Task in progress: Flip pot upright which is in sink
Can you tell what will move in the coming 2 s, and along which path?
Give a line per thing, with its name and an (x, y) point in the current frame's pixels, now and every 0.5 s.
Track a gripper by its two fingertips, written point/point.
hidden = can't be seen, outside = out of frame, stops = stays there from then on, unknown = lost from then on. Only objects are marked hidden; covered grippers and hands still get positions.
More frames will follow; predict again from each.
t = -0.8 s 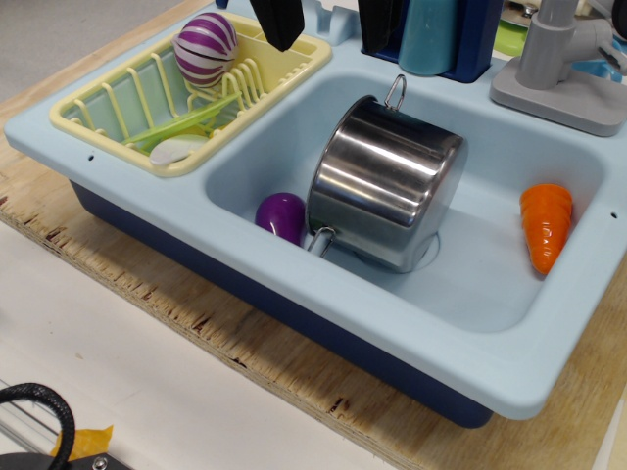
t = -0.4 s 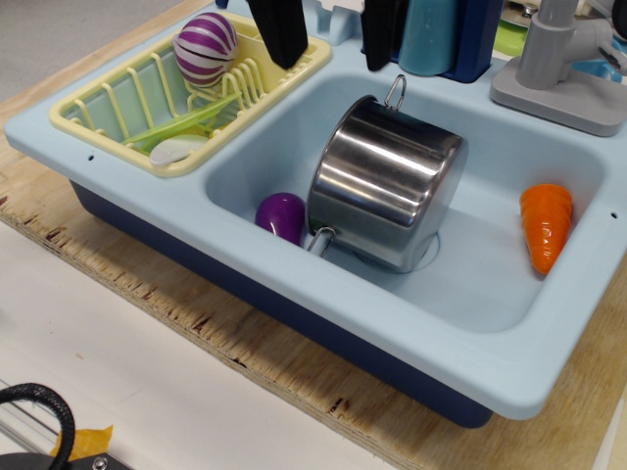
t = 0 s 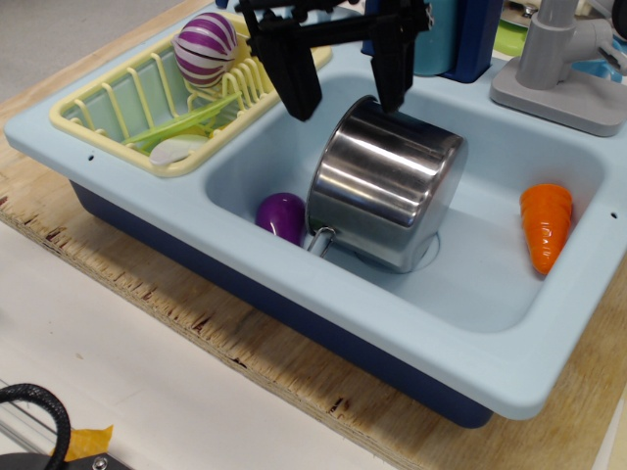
stainless steel pot: (385, 183) (387, 184) (397, 186) (399, 204) (400, 215)
black robot gripper: (304, 120)/(390, 112) (333, 154)/(424, 145) (369, 164)/(455, 153) (428, 201)/(470, 198) (463, 223)/(480, 225)

